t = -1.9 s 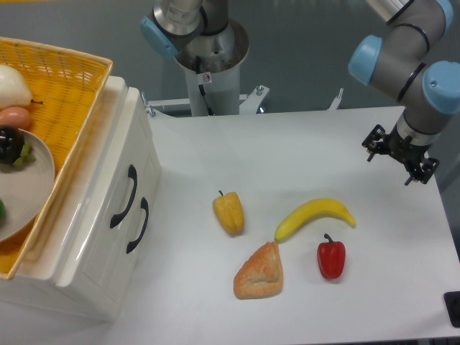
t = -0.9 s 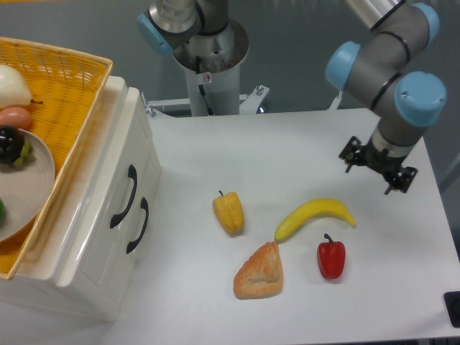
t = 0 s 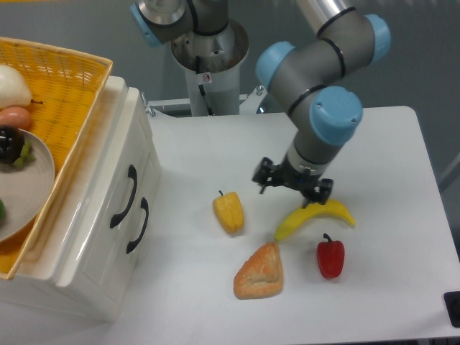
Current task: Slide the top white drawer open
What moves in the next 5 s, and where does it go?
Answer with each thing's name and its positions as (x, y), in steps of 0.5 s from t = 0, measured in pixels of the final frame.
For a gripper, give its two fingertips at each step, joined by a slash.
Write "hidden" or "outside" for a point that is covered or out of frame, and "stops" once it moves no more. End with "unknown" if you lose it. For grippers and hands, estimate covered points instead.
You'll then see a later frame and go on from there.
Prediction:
gripper: (297, 204)/(259, 191) (241, 200)/(200, 187) (195, 203)/(155, 187) (178, 205)/(141, 188) (165, 204)/(131, 190) (162, 205)/(129, 191) (155, 203)/(127, 192) (149, 202)/(125, 192) (145, 201)/(128, 194) stops

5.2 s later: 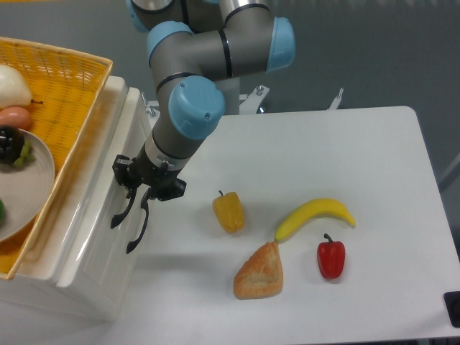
top white drawer: (58, 192) (61, 192) (62, 193) (63, 193) (69, 194) (86, 194) (113, 196) (132, 196) (140, 196) (147, 196) (151, 195)
gripper: (144, 200)/(129, 194) (142, 198)/(132, 194) (141, 197)/(134, 194) (141, 198)/(135, 196) (145, 199)/(139, 196) (162, 201)/(157, 199) (189, 202)/(183, 200) (210, 203)/(204, 201) (225, 203)/(219, 202) (233, 202)/(228, 200) (250, 204)/(215, 194)

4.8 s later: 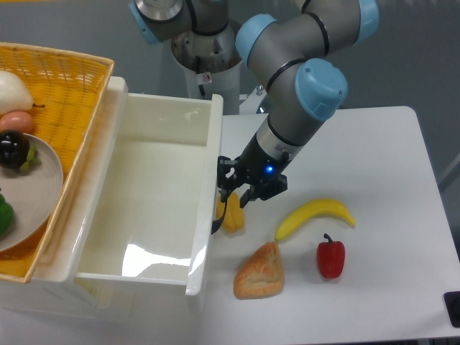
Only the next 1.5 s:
gripper: (244, 204)/(219, 196) (258, 203)/(218, 192) (271, 201)/(231, 191) (312, 197)/(270, 187)

